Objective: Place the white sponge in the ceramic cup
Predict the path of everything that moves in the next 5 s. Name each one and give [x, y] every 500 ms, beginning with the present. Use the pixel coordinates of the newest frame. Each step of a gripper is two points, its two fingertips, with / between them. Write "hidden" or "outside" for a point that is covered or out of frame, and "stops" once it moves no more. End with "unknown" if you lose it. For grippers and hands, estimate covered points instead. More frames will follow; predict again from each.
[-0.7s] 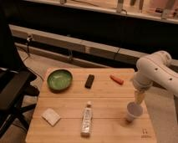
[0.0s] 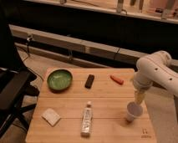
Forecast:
robot's right gripper: [138, 104]/[132, 84] [137, 104]/[132, 84] [137, 104]/[132, 84] [137, 104]/[132, 84] [135, 104]/[130, 84] [132, 103]/[127, 83] [131, 103]/[125, 83] [129, 103]/[124, 83] [128, 103]/[122, 83] [126, 103]/[120, 83] [124, 103]/[118, 83]

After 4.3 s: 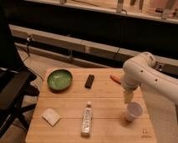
robot's right gripper: [126, 103]/[121, 83] [124, 103]/[119, 83] [123, 103]/[117, 83] [120, 102]/[114, 83] [116, 101]/[109, 82] [110, 101]/[100, 83] [104, 101]/[91, 84] [94, 101]/[79, 87] [87, 103]/[71, 90] [82, 104]/[66, 92] [76, 106]/[59, 95]

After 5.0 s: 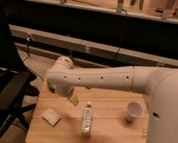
robot's right gripper: [76, 106]/[59, 95] [73, 106]/[55, 97] [71, 107]/[53, 98] [70, 107]/[52, 98] [69, 107]/[51, 99] [68, 107]/[50, 100] [67, 108]/[49, 101] [66, 108]/[47, 103] [64, 109]/[45, 104] [63, 110]/[44, 106] [63, 111]/[44, 107]

